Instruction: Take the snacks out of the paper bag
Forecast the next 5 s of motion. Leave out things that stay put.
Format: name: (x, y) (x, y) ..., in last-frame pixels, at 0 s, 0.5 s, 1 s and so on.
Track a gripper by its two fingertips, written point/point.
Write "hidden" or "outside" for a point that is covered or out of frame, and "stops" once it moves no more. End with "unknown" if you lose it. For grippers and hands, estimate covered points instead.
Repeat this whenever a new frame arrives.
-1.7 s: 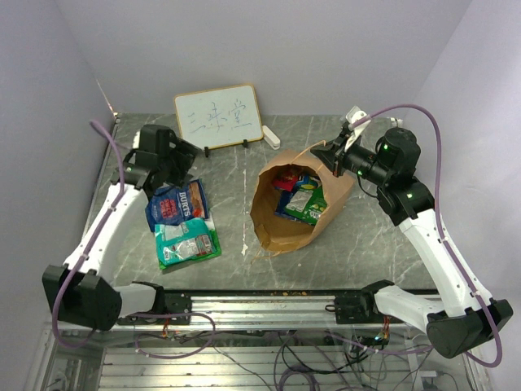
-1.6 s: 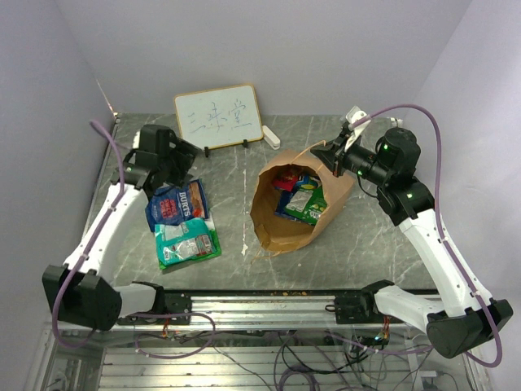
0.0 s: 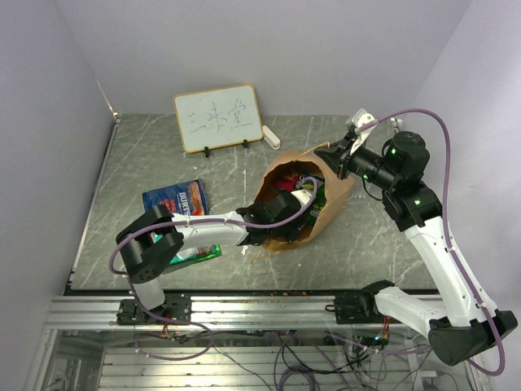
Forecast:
brown paper bag: (302, 200) (304, 201) (306, 201) (309, 205) stops
blue Kettle chip bag: hidden hidden (309, 211) (309, 215) (312, 225) (309, 232) (310, 235) hidden hidden (309, 229) (309, 221)
green Fox's candy bag: (309, 204) (312, 204) (317, 206) (317, 211) stops
red snack packet: (287, 182) (287, 182) hidden hidden hidden hidden hidden (291, 195) (291, 195) (289, 193) hidden
robot's left gripper: (281, 215)/(295, 229) (281, 213)/(287, 218) (287, 210)/(287, 210) (293, 209)/(293, 209) (293, 219)/(297, 224) (296, 220)/(307, 236) (300, 231)/(305, 250) (301, 230)/(302, 246) (298, 235)/(298, 243) (300, 232)/(300, 232) (304, 204)/(304, 204)
robot's right gripper: (315, 149)/(315, 149) (315, 149)/(315, 149) (316, 148)/(316, 148) (318, 146)/(318, 146) (318, 145)/(318, 145) (318, 145)/(318, 145) (318, 145)/(318, 145) (318, 143)/(318, 143) (318, 143)/(318, 143) (322, 140)/(322, 140) (324, 140)/(324, 140)

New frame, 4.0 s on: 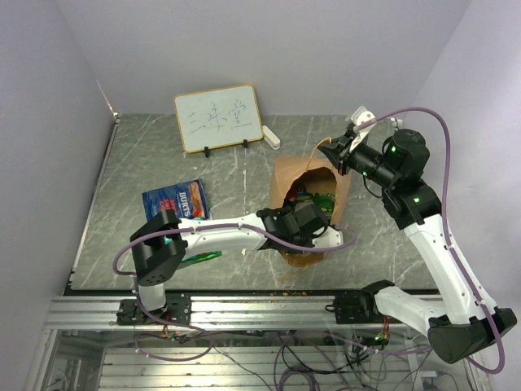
blue Kettle chip bag: hidden (309, 229) (309, 220) (299, 181) (251, 154) (187, 161) (143, 203) (154, 204) (171, 205) (179, 204) (178, 203)
blue and green Burts chip bag: hidden hidden hidden (303, 215) (306, 217) (310, 221) stops
robot's left gripper: (297, 232)/(298, 246) (301, 235)/(301, 235) (301, 210)/(301, 210) (303, 176)/(303, 176) (240, 143)/(240, 143) (196, 139)/(196, 139) (139, 176)/(139, 176) (142, 183)/(142, 183) (175, 183)/(175, 183) (196, 189)/(196, 189) (194, 189)/(214, 187)
robot's right gripper: (318, 143)/(318, 143) (321, 141)/(321, 140) (324, 140)/(324, 140) (331, 136)/(331, 136) (346, 131)/(346, 131) (342, 135)/(343, 135) (338, 137)/(338, 137) stops

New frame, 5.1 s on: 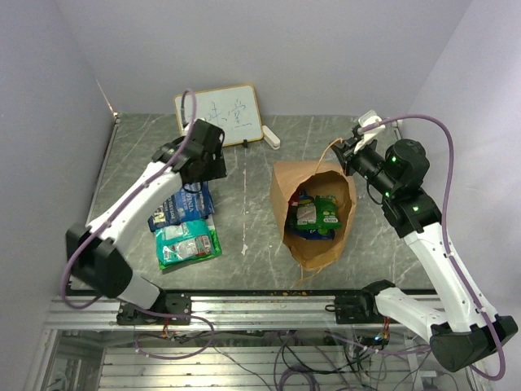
blue and green Burts chip bag: (310, 224) (309, 225) (309, 226) hidden hidden hidden (314, 222) (300, 200) (267, 156) (226, 165) (183, 186)
robot's left gripper: (195, 178)/(220, 174) (251, 201)/(274, 206) (298, 218)/(318, 241) (310, 222)/(320, 247) (290, 221)/(299, 244) (287, 223)/(289, 227) (298, 217)/(298, 217) (294, 188)/(294, 188) (243, 159)/(243, 159) (185, 189)/(185, 189) (171, 180)/(171, 180)
robot's right gripper: (331, 142)/(331, 142) (319, 149)/(319, 149) (313, 145)/(313, 145) (314, 144)/(314, 144) (317, 143)/(317, 143) (317, 143)/(317, 143) (318, 142)/(318, 142) (324, 139)/(324, 139) (325, 140)/(325, 140) (324, 144)/(325, 144) (324, 145)/(324, 145)

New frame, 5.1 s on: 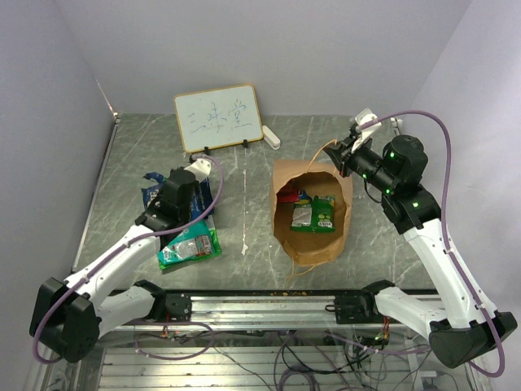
blue and green Burts chip bag: (176, 190) (176, 192) (176, 195) (176, 195) (176, 195) (176, 197) (175, 200) stops
robot's left gripper: (169, 179)/(169, 179) (171, 191)/(171, 191) (169, 200)/(172, 202) (156, 197)/(175, 213) (161, 163)/(188, 170) (178, 184)/(200, 180) (173, 205)/(196, 199) (190, 180)/(216, 177) (261, 206)/(284, 223) (304, 219)/(313, 245) (311, 214)/(317, 236)

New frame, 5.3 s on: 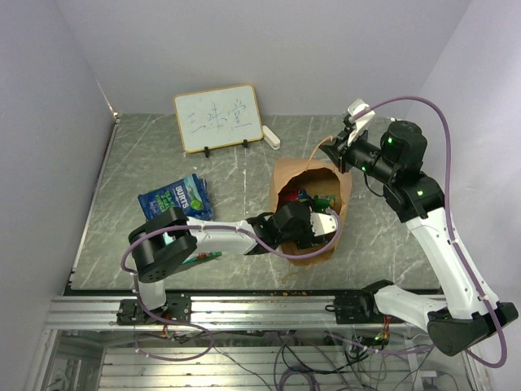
brown paper bag: (311, 209) (311, 207) (313, 201) stops
green Fox's candy bag: (313, 213) (314, 210) (314, 201) hidden hidden (313, 209) (291, 184) (220, 148) (205, 198) (174, 228) (142, 241)
robot's left gripper: (309, 212)/(316, 234) (314, 206)/(319, 229) (313, 208)/(314, 212) (312, 196)/(312, 196) (311, 209)/(311, 209) (311, 192)/(311, 192) (299, 167)/(299, 167) (228, 138)/(228, 138) (185, 183)/(185, 183) (153, 212)/(153, 212) (143, 215)/(143, 215)
robot's right gripper: (320, 144)/(320, 144) (319, 142)/(319, 142) (320, 142)/(320, 142) (322, 141)/(322, 141) (326, 137)/(326, 137) (326, 138)/(326, 138) (332, 136)/(332, 136) (333, 136)/(334, 136) (332, 139)/(333, 139) stops

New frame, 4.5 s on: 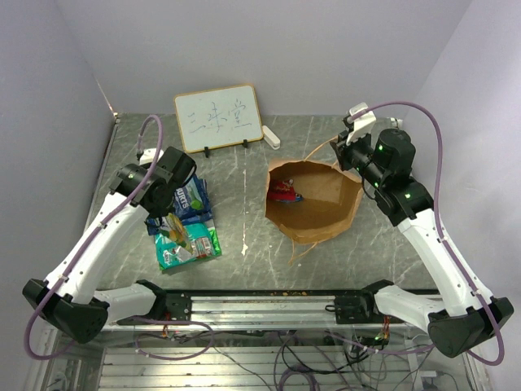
green Fox's candy bag: (173, 228) (142, 241) (162, 242) (173, 240) (185, 242) stops
robot's left gripper: (152, 212)/(152, 212) (143, 215)/(143, 215) (161, 219)/(161, 219) (192, 223)/(192, 223) (210, 226)/(210, 226) (205, 226)/(213, 228) (206, 201)/(231, 204) (243, 191)/(267, 198) (298, 225)/(313, 248) (294, 214)/(302, 232) (283, 198)/(291, 215)
robot's right gripper: (331, 141)/(332, 141) (331, 142)/(331, 141) (332, 142)/(332, 142) (332, 142)/(332, 142) (331, 144)/(332, 144) (331, 145)/(332, 145) (322, 150)/(322, 149) (308, 159)/(308, 159) (307, 159)/(307, 159) (309, 154)/(309, 154) (309, 155)/(309, 155)

